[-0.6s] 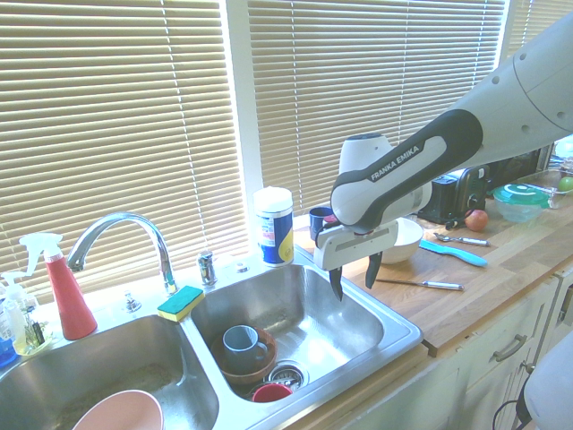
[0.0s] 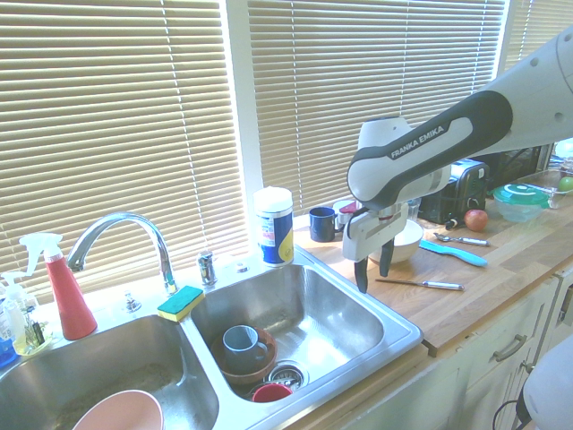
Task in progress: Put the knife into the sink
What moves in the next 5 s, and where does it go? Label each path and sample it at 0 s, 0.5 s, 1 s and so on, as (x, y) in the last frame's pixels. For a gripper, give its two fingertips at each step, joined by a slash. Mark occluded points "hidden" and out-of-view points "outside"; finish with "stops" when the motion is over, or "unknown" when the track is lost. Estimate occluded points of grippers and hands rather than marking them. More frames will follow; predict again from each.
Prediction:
silver metal knife: (421, 284) (421, 284) (421, 284) (421, 284) (421, 284) (421, 284) (422, 282) (423, 280) (382, 261) (332, 280) (306, 317)
Franka robot gripper: (364, 292)/(384, 276) (405, 288)/(419, 271) (447, 283)/(453, 267) (446, 291)/(452, 275) (446, 295)/(452, 281) (447, 294)/(451, 285) (448, 292)/(450, 287) (449, 291)/(451, 286) (406, 275)/(410, 272) (346, 303)/(353, 299) (314, 342)/(322, 339)

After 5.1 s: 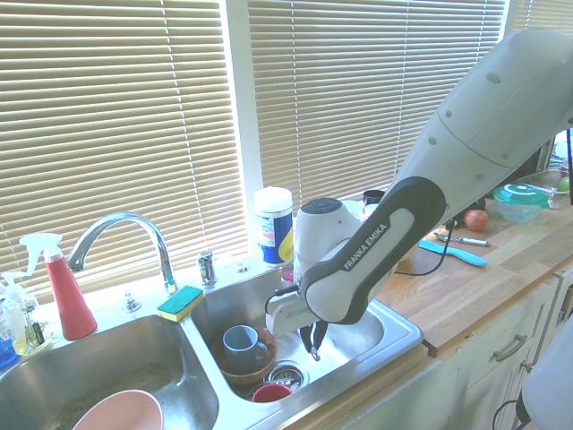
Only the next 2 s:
silver metal knife: (303, 327) (296, 344) (291, 356) stops
Franka robot gripper: (310, 352)/(317, 348) (302, 368)/(309, 365) (297, 383)/(303, 381) (294, 382)/(304, 378) (291, 379)/(306, 373)

